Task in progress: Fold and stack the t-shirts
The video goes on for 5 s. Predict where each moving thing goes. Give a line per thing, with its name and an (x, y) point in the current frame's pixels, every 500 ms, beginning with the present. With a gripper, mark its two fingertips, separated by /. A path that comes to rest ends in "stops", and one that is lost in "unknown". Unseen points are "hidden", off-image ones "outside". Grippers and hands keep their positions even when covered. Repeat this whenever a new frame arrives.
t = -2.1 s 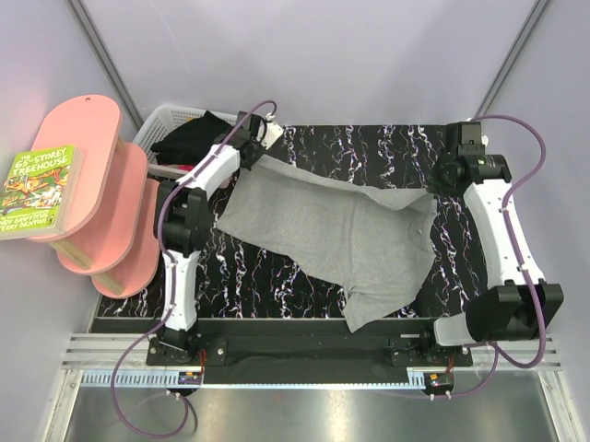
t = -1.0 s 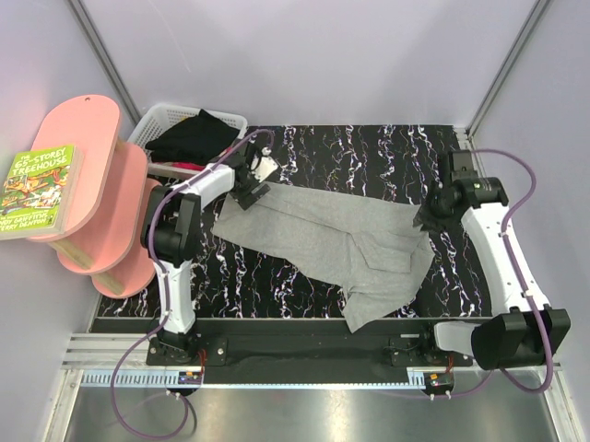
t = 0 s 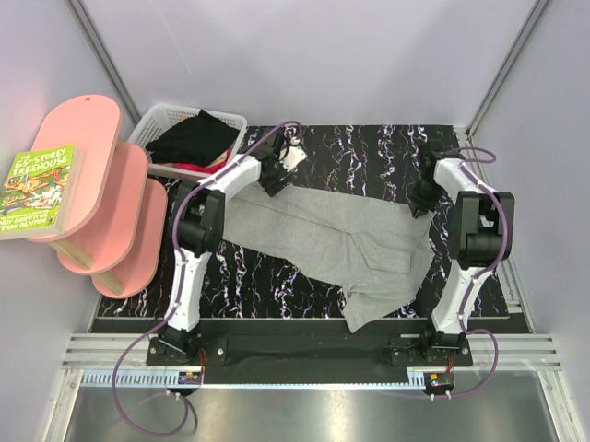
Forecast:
grey t-shirt: (339, 242) (344, 234) (346, 228) (345, 234) stops
robot's left gripper: (261, 176)/(274, 192) (262, 179)/(274, 195) (262, 182)/(274, 197) (245, 189)/(259, 204) (237, 197)/(252, 210) (259, 181)/(273, 194) (252, 197)/(265, 210) (260, 188)/(274, 201) (264, 196)/(277, 209) (252, 206)/(265, 220) (242, 220)/(255, 234)
robot's right gripper: (415, 216)/(416, 216) (419, 213)/(420, 213) (424, 192)/(424, 192) (423, 196)/(423, 196) stops

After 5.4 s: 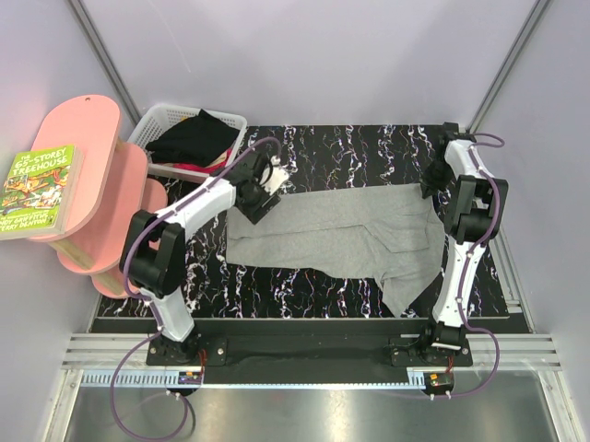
grey t-shirt: (346, 237) (346, 237) (343, 238) (340, 240) (344, 235) (347, 226) (350, 213) stops
robot's left gripper: (243, 205)/(257, 220) (266, 202)/(278, 215) (257, 208)/(270, 221) (245, 210)/(259, 224) (231, 232)/(245, 245) (238, 215)/(252, 228) (244, 190)/(259, 204) (224, 222)/(239, 239) (230, 232)/(244, 247) (235, 224)/(250, 238) (236, 221)/(251, 235)
robot's right gripper: (426, 197)/(426, 197) (408, 181)/(413, 183) (367, 222)/(370, 222) (390, 220)/(392, 220) (395, 211)/(396, 212) (400, 205)/(400, 205) (400, 185)/(410, 189) (377, 232)/(388, 233) (385, 266)/(396, 269) (388, 270)/(400, 272) (388, 275)/(398, 276)

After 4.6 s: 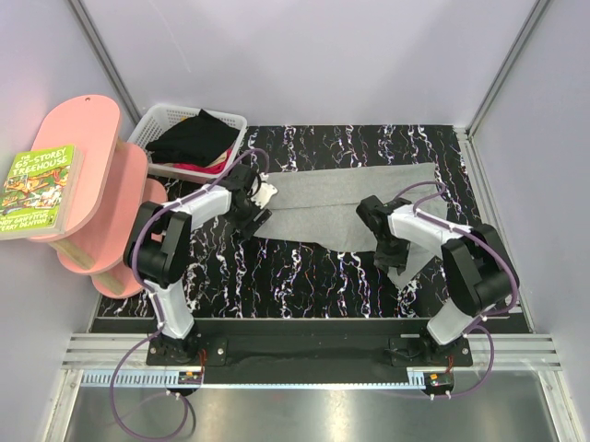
grey t-shirt: (350, 213) (350, 213) (349, 212) (338, 219) (335, 221) stops
robot's left gripper: (236, 223)/(251, 237) (237, 222)/(251, 234) (243, 228)/(243, 228) (226, 224)/(229, 227) (223, 230)/(228, 234) (219, 252)/(228, 260) (221, 238)/(233, 247) (219, 245)/(230, 253) (219, 245)/(227, 251) (226, 242)/(226, 242) (223, 244)/(223, 244)
robot's right gripper: (388, 271)/(399, 273) (390, 275)/(395, 276) (394, 271)/(394, 271) (394, 283)/(394, 283) (392, 260)/(392, 260) (391, 263)/(391, 263) (391, 263)/(391, 263) (391, 263)/(391, 263) (391, 262)/(391, 262) (391, 262)/(391, 262) (396, 267)/(396, 267)

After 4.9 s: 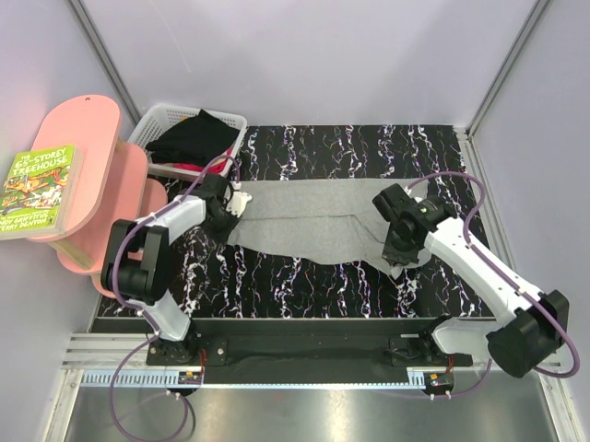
robot's left gripper: (225, 244)/(225, 244) (221, 245)/(221, 245) (222, 234)/(222, 234) (230, 206)/(230, 206) (215, 198)/(235, 216) (218, 205)/(240, 223) (251, 207)/(269, 225) (267, 213)/(283, 233) (269, 217)/(284, 237) (268, 219)/(283, 239) (267, 221)/(282, 242)
robot's right gripper: (393, 263)/(393, 263) (396, 274)/(396, 274) (396, 252)/(396, 252) (404, 198)/(404, 198) (394, 189)/(420, 196) (388, 188)/(410, 196) (382, 205)/(394, 210) (385, 196)/(395, 201) (378, 168)/(387, 173) (397, 174)/(405, 179) (391, 217)/(398, 221)

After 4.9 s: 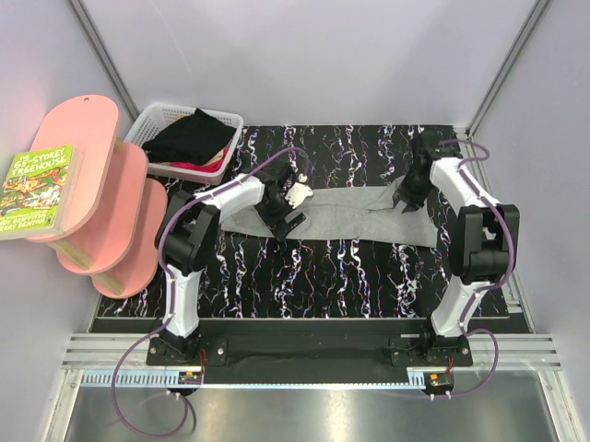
robot's left gripper: (268, 220)/(282, 240) (259, 231)/(273, 252) (265, 227)/(278, 247) (268, 235)/(281, 252) (245, 214)/(262, 229) (229, 208)/(247, 224) (228, 212)/(241, 224) (230, 213)/(239, 222) (234, 217)/(235, 218) (231, 219)/(231, 219) (225, 216)/(236, 225)

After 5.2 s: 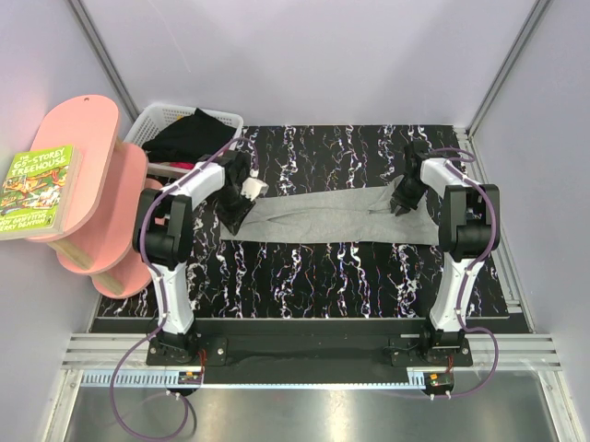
robot's left gripper: (233, 231)/(236, 233) (231, 224)/(243, 231) (231, 220)/(242, 228) (225, 218)/(237, 225) (231, 218)/(239, 222) (235, 218)/(235, 218) (227, 239)/(227, 239) (226, 237)/(226, 237) (221, 220)/(227, 224) (209, 200)/(227, 212) (245, 222)/(258, 236)
robot's right gripper: (394, 212)/(397, 214) (394, 212)/(397, 214) (394, 212)/(397, 214) (394, 212)/(397, 214) (394, 213)/(397, 214) (394, 213)/(397, 214) (395, 213)/(397, 214) (395, 213)/(397, 214) (395, 213)/(397, 214) (397, 211)/(398, 212) (402, 195)/(404, 197)

